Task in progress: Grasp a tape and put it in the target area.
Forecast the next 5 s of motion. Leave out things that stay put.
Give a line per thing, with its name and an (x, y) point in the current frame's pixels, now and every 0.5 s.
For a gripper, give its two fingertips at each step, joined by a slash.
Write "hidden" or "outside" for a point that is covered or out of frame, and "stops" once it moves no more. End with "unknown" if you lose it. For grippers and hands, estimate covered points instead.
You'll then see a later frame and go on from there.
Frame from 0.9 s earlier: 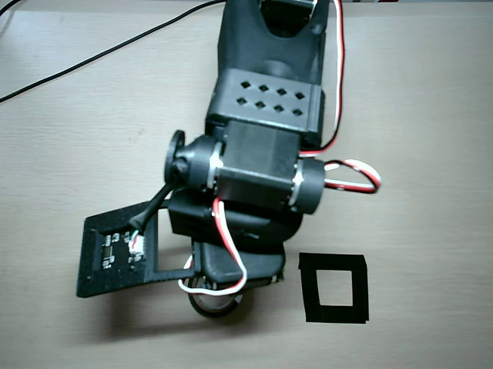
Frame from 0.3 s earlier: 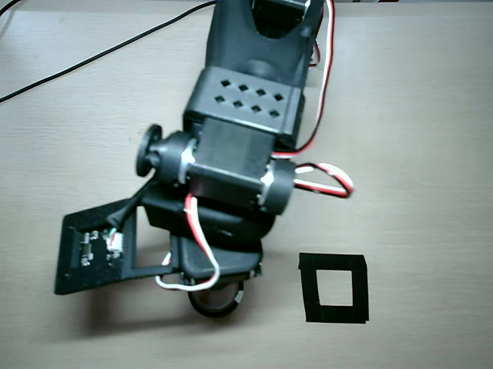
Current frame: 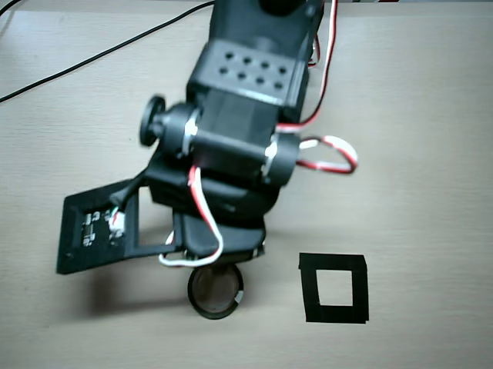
black tape roll: (216, 291) (216, 291) (216, 291) (214, 289) (212, 288) (210, 286) (283, 297) (355, 296) (345, 297) (339, 298) (339, 298)
robot gripper: (221, 255)/(220, 270) (223, 249)/(223, 264) (223, 244)/(230, 265) (220, 249)/(226, 267) (217, 254)/(222, 269) (214, 258)/(218, 271) (277, 268)/(283, 280) (340, 269)/(349, 279) (332, 270)/(340, 280) (326, 270)/(339, 286) (322, 278)/(334, 298)

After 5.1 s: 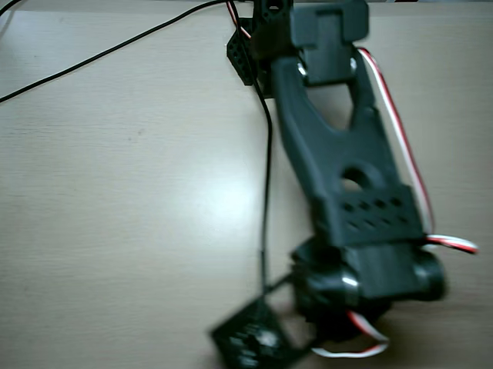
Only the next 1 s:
robot gripper: (320, 281)/(333, 300) (174, 288)/(172, 306) (206, 258)/(205, 275)

